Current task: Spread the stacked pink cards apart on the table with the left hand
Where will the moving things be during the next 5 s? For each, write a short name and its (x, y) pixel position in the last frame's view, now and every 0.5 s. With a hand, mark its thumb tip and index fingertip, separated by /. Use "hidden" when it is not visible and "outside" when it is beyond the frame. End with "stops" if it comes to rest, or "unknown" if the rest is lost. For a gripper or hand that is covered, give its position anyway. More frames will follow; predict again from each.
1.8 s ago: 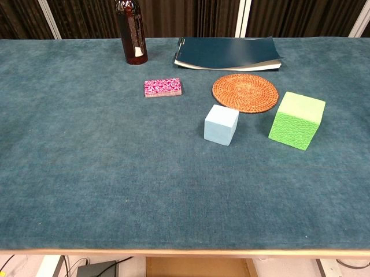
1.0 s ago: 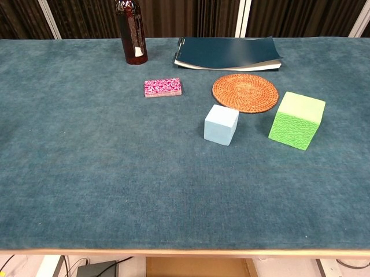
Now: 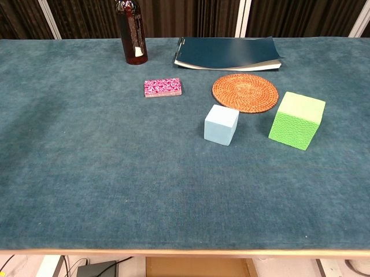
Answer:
left robot hand: outside outside (128, 81)/(134, 55) (158, 93)/(162, 71) (160, 97)/(164, 75) (161, 99)/(163, 79) stops

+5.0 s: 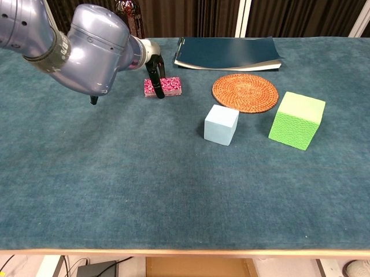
pink patterned card stack: (162, 85) (164, 83) (161, 82) (153, 84) (141, 91) (144, 101) (147, 109) (147, 113) stops
pink patterned card stack: (163, 87) (164, 85) (161, 84) (153, 86) (142, 92) (144, 103) (147, 111) (148, 115) stops
left robot hand: (162, 97)/(163, 78) (163, 94)/(165, 75) (159, 94)/(163, 74) (151, 96)/(156, 76) (139, 103)/(146, 82) (141, 114)/(148, 92) (144, 122)/(152, 100) (144, 125)/(152, 104) stops

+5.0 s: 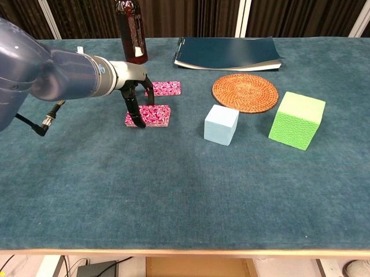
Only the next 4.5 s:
pink patterned card stack: (147, 114) (147, 115) (147, 114) (147, 113) (144, 109) (135, 101) (118, 92) (110, 94) (108, 99) (108, 100)
left robot hand: (143, 127)/(151, 105) (143, 128)/(151, 105) (143, 126)/(151, 104) (143, 125)/(151, 103) (139, 121)/(148, 99) (130, 113)/(139, 91) (114, 103)/(122, 83) (106, 104)/(115, 85) (103, 108)/(118, 76) (89, 84)/(112, 41)

